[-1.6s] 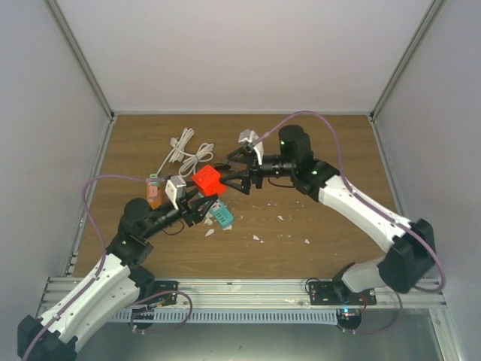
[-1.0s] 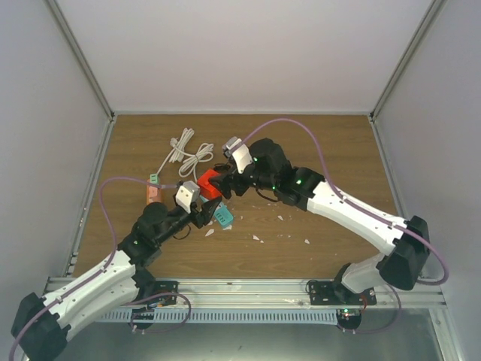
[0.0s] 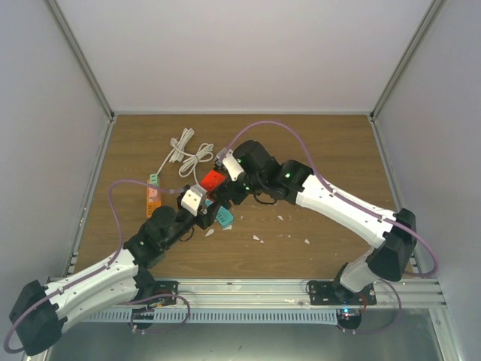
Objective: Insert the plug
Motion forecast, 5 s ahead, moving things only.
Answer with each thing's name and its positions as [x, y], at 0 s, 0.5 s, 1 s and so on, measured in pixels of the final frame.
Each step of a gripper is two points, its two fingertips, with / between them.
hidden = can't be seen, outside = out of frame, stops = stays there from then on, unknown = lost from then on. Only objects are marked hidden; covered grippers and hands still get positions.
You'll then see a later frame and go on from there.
red cube plug: [214, 184] [216, 184] [217, 184] [222, 177] [211, 184] [205, 187] [205, 186] [207, 186] [208, 186] [206, 189] [204, 189]
robot's left gripper: [208, 186]/[223, 198] [210, 188]/[225, 199] [205, 184]/[229, 202] [173, 170]/[198, 175] [165, 174]/[188, 173] [165, 174]/[187, 173] [165, 174]/[187, 173] [165, 174]/[187, 173] [165, 175]/[187, 174] [165, 176]/[187, 174] [167, 179]/[189, 177]
robot's right gripper: [211, 196]/[229, 178] [213, 195]/[226, 181] [214, 192]/[226, 181] [228, 172]/[243, 164] [204, 194]/[216, 185] [200, 191]/[212, 182] [202, 191]/[214, 181] [202, 190]/[215, 182] [204, 192]/[217, 184] [203, 195]/[217, 186] [199, 194]/[212, 186]

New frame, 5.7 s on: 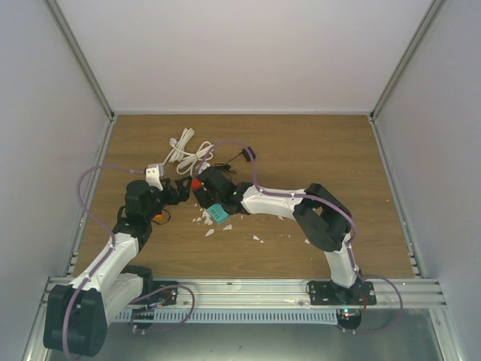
black power adapter: [249, 154] [249, 154] [249, 154] [249, 154] [249, 154] [249, 154] [249, 154] [248, 154] [246, 154] [249, 154] [256, 141]
robot's right gripper: [198, 195]/[211, 186] [198, 196]/[210, 187] [198, 196]/[210, 187] [198, 197]/[211, 187] [198, 197]/[210, 187] [209, 209]/[226, 194] [218, 185]/[241, 170] [238, 164]/[255, 158] [242, 156]/[255, 153] [247, 159]/[255, 157] [258, 148]/[267, 146]

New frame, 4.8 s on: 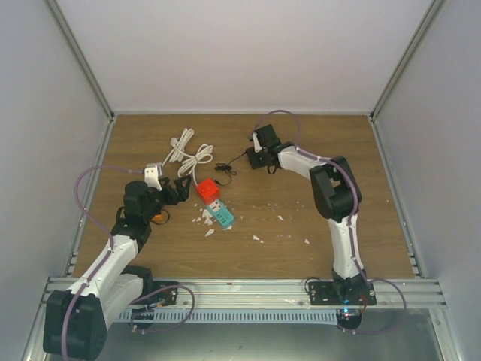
black power adapter: [252, 153] [265, 115] [236, 183] [226, 220] [229, 234] [232, 220] [237, 226] [240, 230] stops
robot's left gripper: [168, 179]/[189, 177] [169, 177]/[190, 177] [158, 155]/[178, 162] [182, 183]/[194, 186] [203, 204]/[204, 231] [237, 230]/[228, 267] [234, 220]/[230, 253] [234, 196]/[232, 226] [230, 218]/[221, 249] [239, 213]/[230, 241] [241, 224]/[233, 245]
robot's right gripper: [251, 159]/[259, 157] [262, 125]/[273, 122] [239, 195]/[240, 186] [232, 230]/[228, 218] [237, 241]/[228, 232] [240, 229]/[231, 221] [245, 234]/[236, 225] [245, 242]/[236, 233] stops

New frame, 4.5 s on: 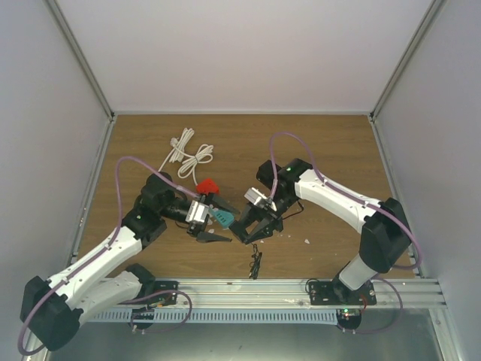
black power adapter: [239, 230] [239, 234] [237, 235] [235, 233] [239, 221] [243, 211] [241, 210] [242, 208] [245, 204] [248, 201] [250, 208]
robot's left gripper: [239, 213]/[230, 241] [241, 224]/[233, 244] [239, 232]/[236, 239] [234, 229]/[231, 238] [238, 216]/[237, 225] [242, 205]/[242, 214] [240, 208]/[240, 216] [242, 205]/[242, 213] [242, 201]/[242, 209] [249, 199]/[250, 205] [250, 204]/[251, 211]
robot's right gripper: [244, 241]/[235, 232] [244, 241]/[235, 233] [248, 246]/[231, 229] [259, 215]/[243, 193] [264, 137]/[255, 119] [252, 82]/[272, 68] [240, 125]/[265, 121] [238, 121]/[267, 119] [238, 98]/[262, 86] [243, 169]/[265, 157] [250, 199]/[262, 184]

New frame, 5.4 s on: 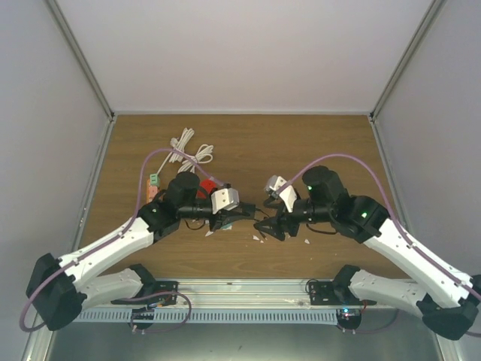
black power adapter: [247, 211] [247, 217] [247, 220] [247, 223] [247, 223] [249, 223] [250, 220] stops
robot's left gripper: [246, 208]/[247, 215] [249, 215]/[249, 222] [245, 218]/[245, 226] [247, 220]/[246, 228] [247, 220]/[246, 228] [246, 220]/[245, 228] [245, 206]/[244, 241] [245, 212]/[244, 236] [243, 220]/[243, 229] stops
robot's right gripper: [255, 226]/[264, 204] [253, 233]/[259, 216] [251, 230]/[257, 210] [249, 231]/[252, 215] [247, 232]/[250, 216] [247, 227]/[249, 219] [250, 223]/[252, 215] [248, 223]/[249, 214] [246, 225]/[248, 217] stops

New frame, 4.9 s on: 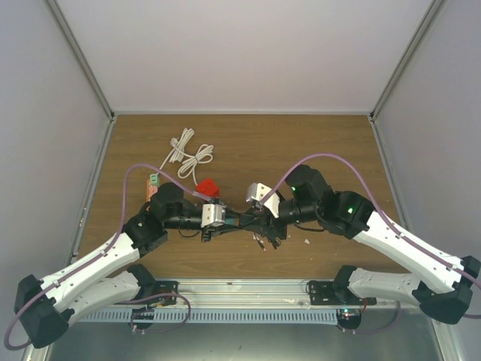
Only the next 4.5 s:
black power adapter: [247, 221] [251, 202] [237, 201] [223, 201] stops
robot's left gripper: [243, 219]/[243, 227] [229, 179]/[242, 208] [179, 157]/[204, 163] [177, 157]/[202, 160] [178, 158]/[203, 161] stops
robot's right gripper: [244, 227]/[245, 216] [247, 205]/[251, 197] [237, 203]/[243, 199] [217, 202]/[223, 198] [212, 199]/[218, 194] [215, 200]/[220, 196] stops

